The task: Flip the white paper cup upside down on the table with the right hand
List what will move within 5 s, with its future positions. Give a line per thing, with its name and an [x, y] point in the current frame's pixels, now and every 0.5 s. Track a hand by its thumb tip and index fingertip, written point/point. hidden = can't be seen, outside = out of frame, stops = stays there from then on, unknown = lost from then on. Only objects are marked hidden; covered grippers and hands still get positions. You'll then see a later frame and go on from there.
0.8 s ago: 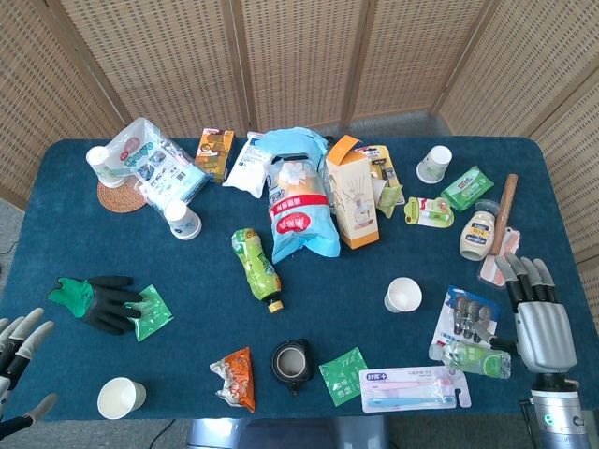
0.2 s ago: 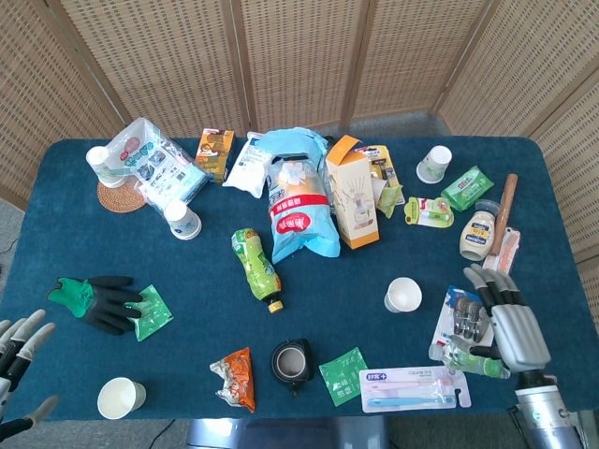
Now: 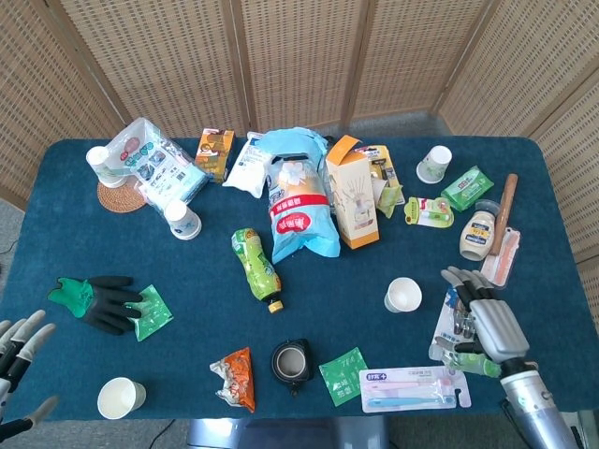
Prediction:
white paper cup: [402, 296] [402, 296] [402, 296] [402, 297] [403, 300] [406, 299] [393, 300] [379, 290] [374, 279] stops
right robot hand: [437, 340]/[443, 272] [415, 325]/[414, 262] [411, 319]/[406, 259] [405, 318]/[401, 278] [403, 318]/[400, 282] [411, 316]/[402, 280] [403, 316]/[391, 279] [396, 314]/[383, 271] [403, 302]/[392, 256] [405, 295]/[396, 251] [398, 295]/[391, 253]

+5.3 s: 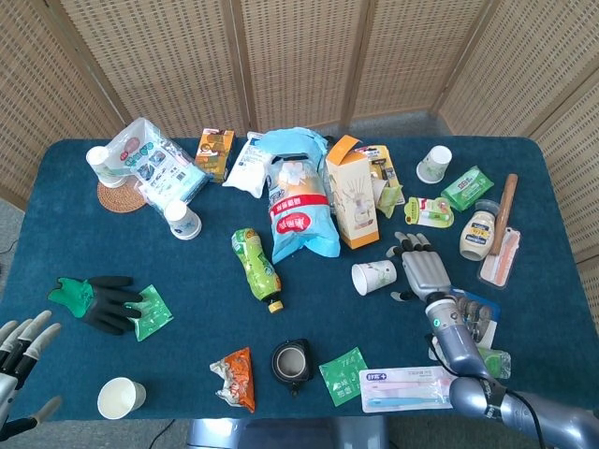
white paper cup: [373, 277] [374, 279] [378, 280] [382, 276] [381, 273] [385, 267] [392, 262] [389, 269] [383, 283] [383, 289] [383, 289]
right robot hand: [393, 295]/[387, 254] [389, 293]/[386, 260] [391, 289]/[388, 261] [396, 286]/[390, 257] [394, 284]/[384, 256] [396, 280]/[384, 252] [401, 275]/[385, 250] [399, 280]/[382, 258] [397, 290]/[375, 265] [408, 294]/[384, 258] [425, 295]/[409, 249]

